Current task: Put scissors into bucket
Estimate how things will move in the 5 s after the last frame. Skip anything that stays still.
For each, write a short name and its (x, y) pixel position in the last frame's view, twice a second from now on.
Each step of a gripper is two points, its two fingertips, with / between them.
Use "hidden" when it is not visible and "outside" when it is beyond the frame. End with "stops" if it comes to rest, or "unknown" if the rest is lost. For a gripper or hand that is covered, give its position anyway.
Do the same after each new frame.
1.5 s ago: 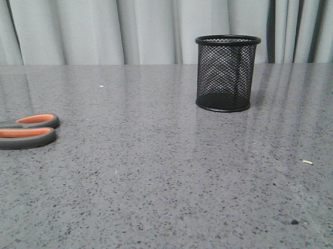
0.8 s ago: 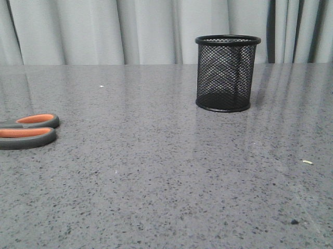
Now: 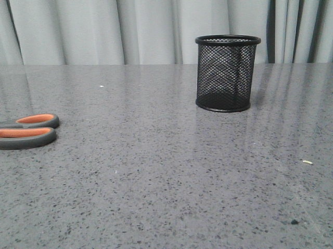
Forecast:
grey and orange scissors: (27, 132) (27, 132) (27, 132) (27, 132) (27, 132) (27, 132) (27, 132) (27, 132) (27, 132) (33, 114) (52, 39)
robot's left gripper: outside outside outside outside outside outside outside outside outside outside (11, 31)/(3, 37)

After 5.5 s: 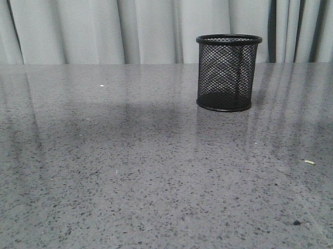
grey and orange scissors: hidden hidden hidden hidden hidden (249, 17) (251, 24) (253, 31) (255, 38) stops

